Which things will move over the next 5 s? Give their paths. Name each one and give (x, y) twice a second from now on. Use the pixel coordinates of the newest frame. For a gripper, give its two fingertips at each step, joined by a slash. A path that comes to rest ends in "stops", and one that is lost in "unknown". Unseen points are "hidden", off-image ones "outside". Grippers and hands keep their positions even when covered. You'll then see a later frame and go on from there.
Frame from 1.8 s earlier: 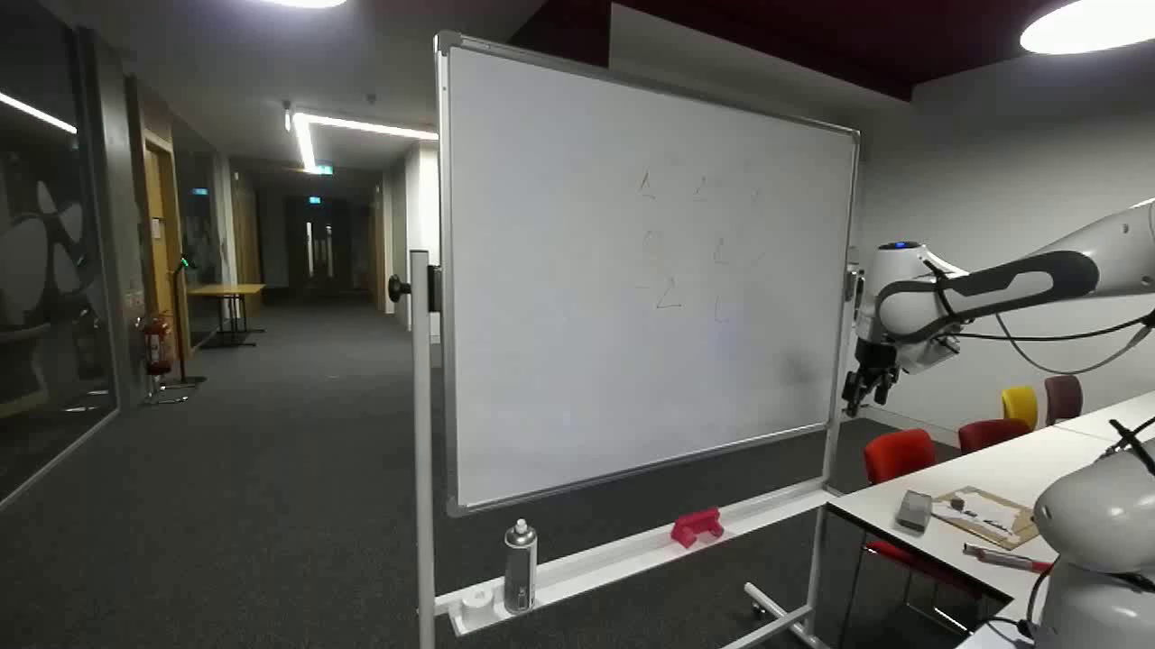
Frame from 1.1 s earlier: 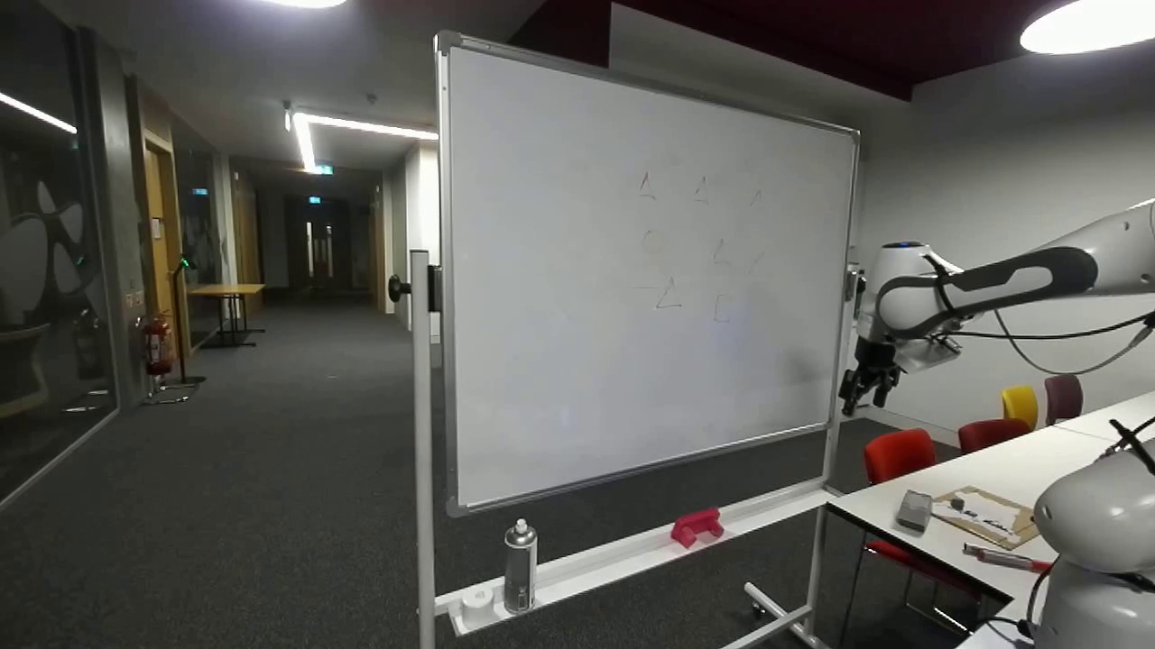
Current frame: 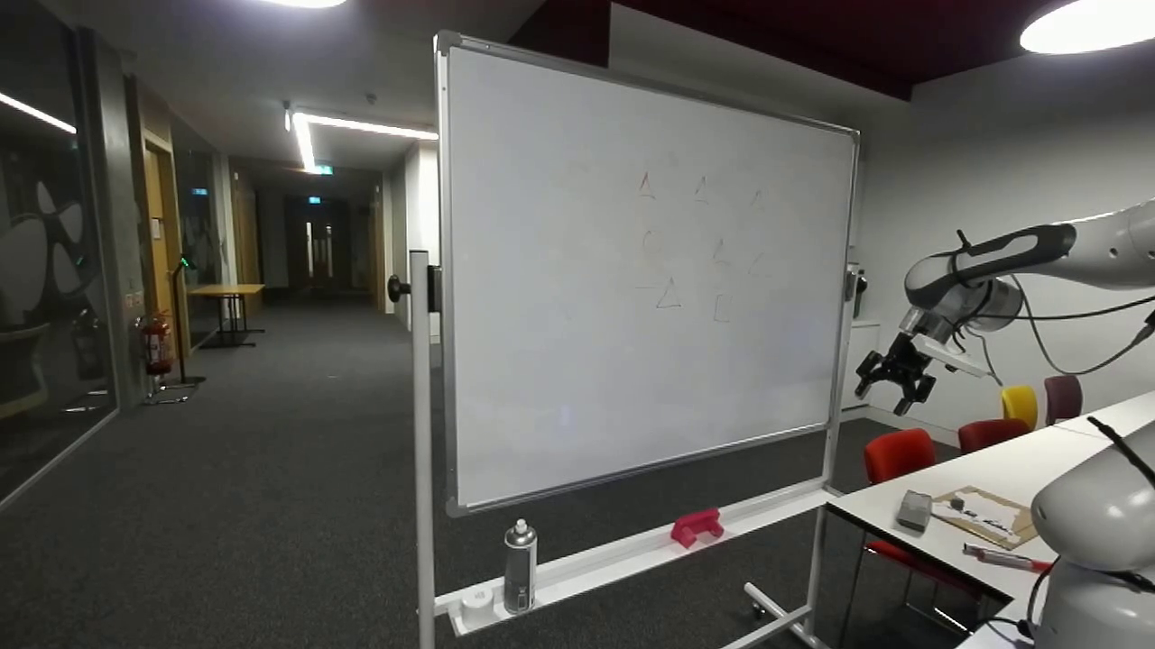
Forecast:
gripper: (896, 414)/(860, 399) (897, 423)/(857, 407) (911, 434)/(869, 419) (903, 434)/(862, 417) (895, 438)/(858, 417) (917, 445)/(878, 429) (919, 457)/(881, 444) (919, 462)/(881, 449) (924, 472)/(886, 459) (935, 488)/(896, 476) (939, 500)/(900, 491)

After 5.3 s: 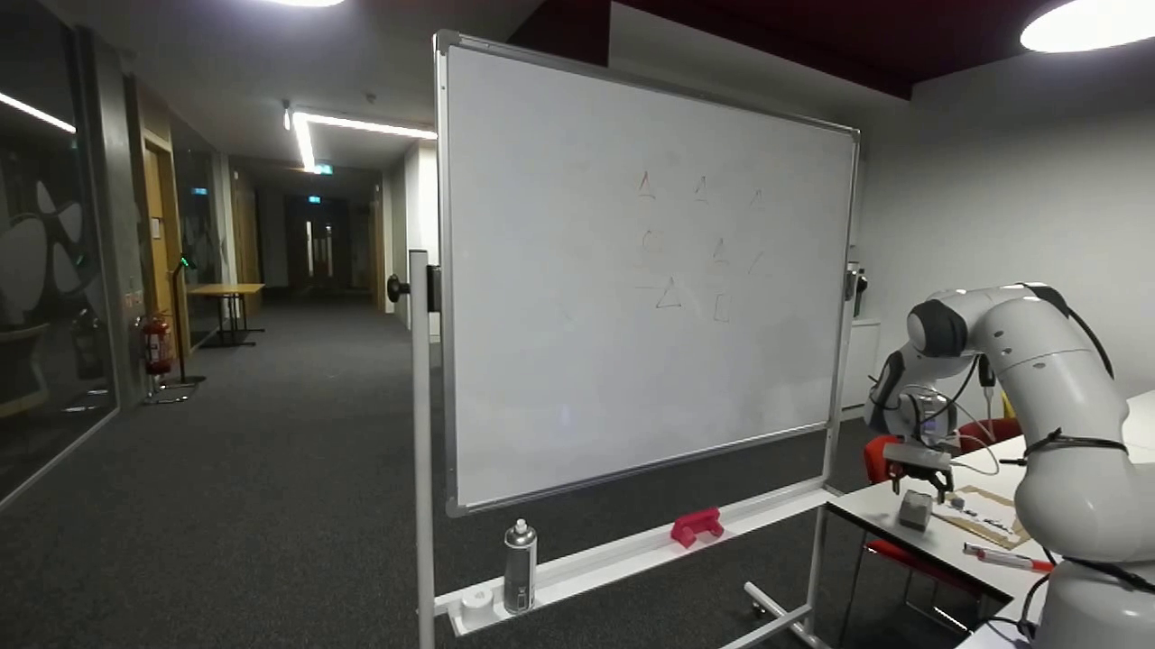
grey whiteboard eraser: (915, 510) (915, 510) (913, 509) (911, 508) (915, 504) (922, 497) (931, 496) stops

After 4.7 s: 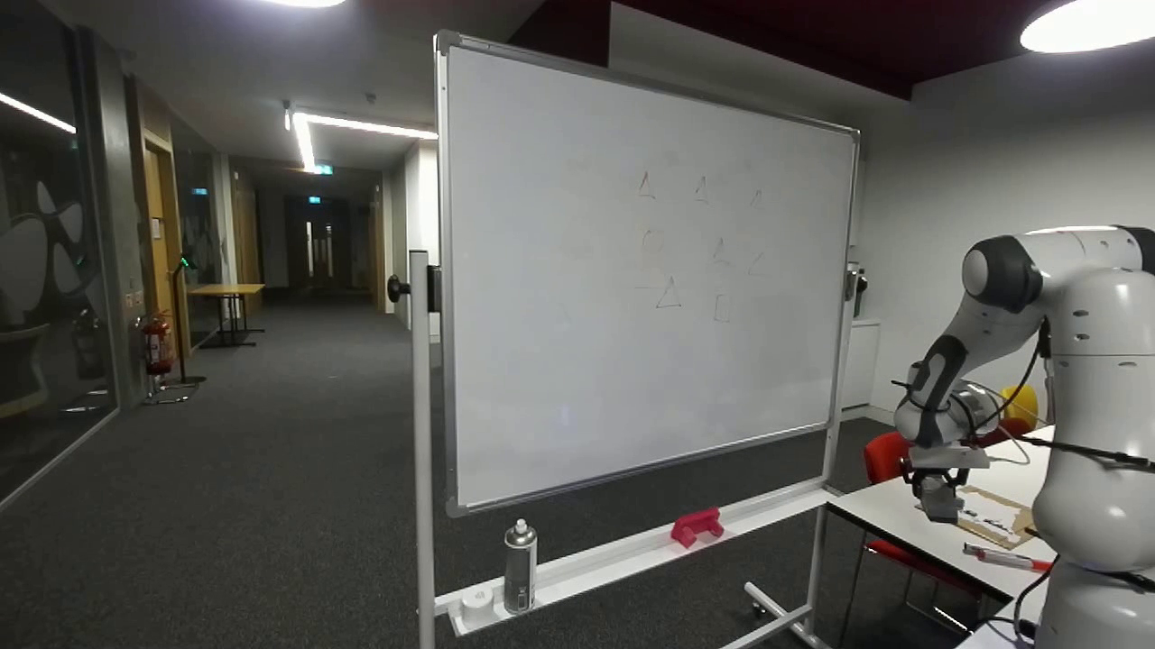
grey whiteboard eraser: (938, 499) (938, 499) (938, 500) (932, 496) (922, 479) (917, 464) (919, 455) (922, 449) (918, 443) stops
gripper: (948, 497)/(920, 496) (948, 497)/(920, 496) (948, 497)/(920, 497) (940, 495)/(913, 495) (925, 474)/(900, 475) (917, 456)/(891, 456) (927, 452)/(899, 456) (931, 444)/(904, 449) (923, 436)/(897, 443) stops

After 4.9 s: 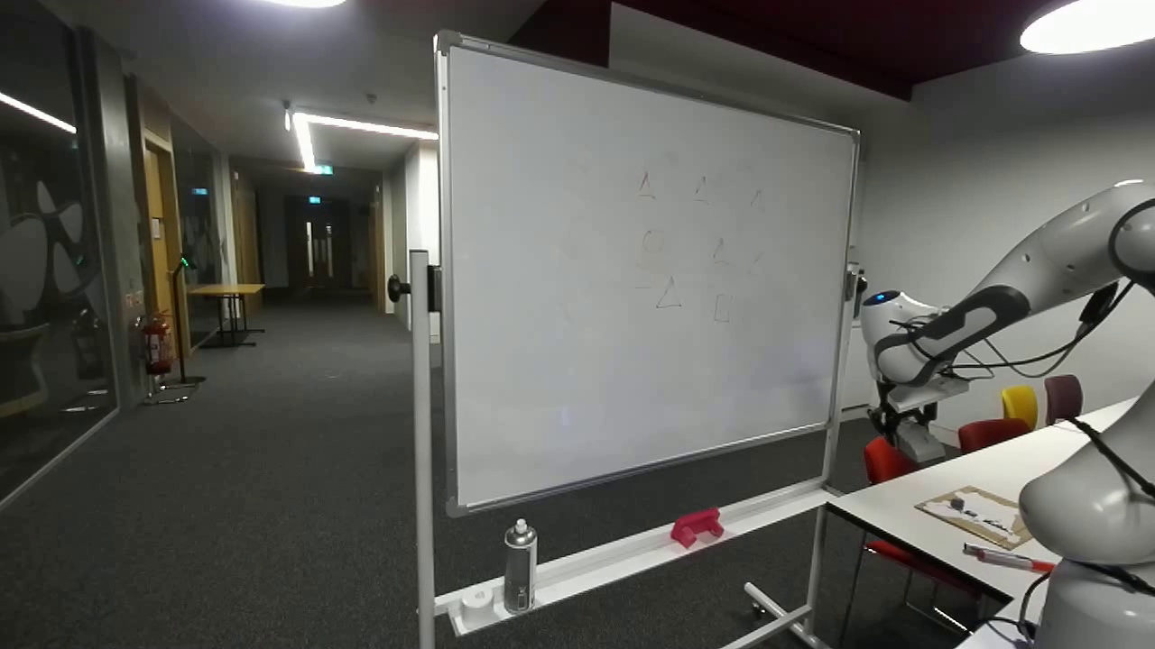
grey whiteboard eraser: (917, 442) (889, 420) (863, 398) (856, 391) (852, 391) (825, 379) (799, 357) (788, 344) (774, 336) (765, 328) (760, 322)
gripper: (921, 437)/(896, 445) (898, 424)/(877, 434) (865, 392)/(845, 402) (857, 385)/(838, 396) (857, 386)/(837, 396) (828, 376)/(808, 384) (800, 347)/(780, 353) (796, 342)/(776, 348) (780, 335)/(761, 340) (768, 321)/(750, 325) (768, 320)/(749, 323)

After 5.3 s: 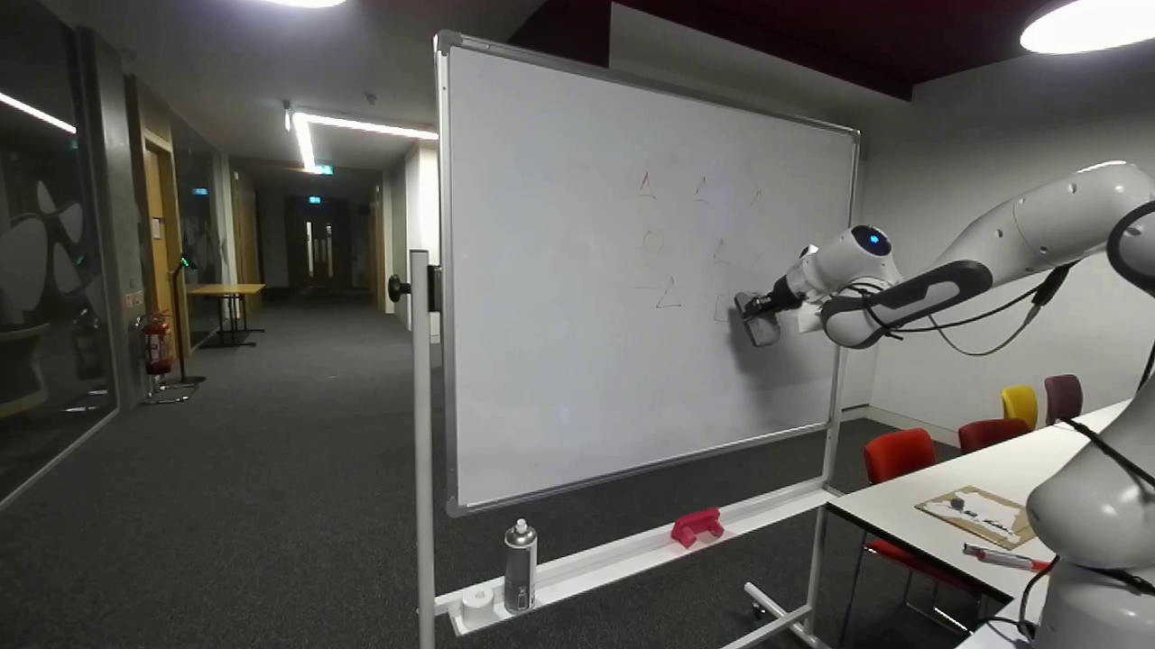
gripper: (762, 314)/(744, 317) (757, 310)/(739, 312) (757, 303)/(740, 307) (756, 307)/(739, 310) (753, 304)/(736, 308) (752, 314)/(736, 317) (747, 321)/(730, 325) (738, 316)/(721, 320) (753, 317)/(735, 322) (759, 335)/(741, 342) (746, 334)/(728, 341)

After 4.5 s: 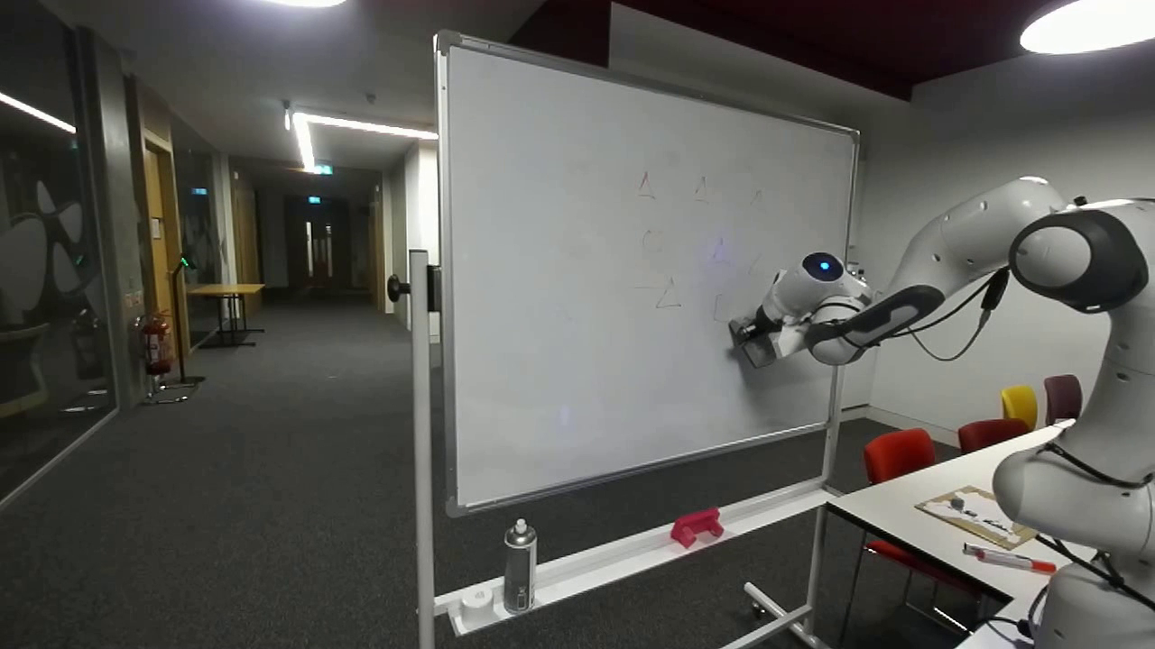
grey whiteboard eraser: (751, 343) (745, 336) (740, 330) (737, 327) (736, 323) (734, 318) (730, 313) (728, 307) (729, 304) stops
gripper: (757, 336)/(740, 343) (746, 333)/(728, 340) (746, 323)/(727, 332) (743, 322)/(725, 330) (743, 313)/(726, 322) (740, 312)/(724, 322) (733, 308)/(718, 317) (732, 301)/(717, 310) (733, 298)/(719, 307) stops

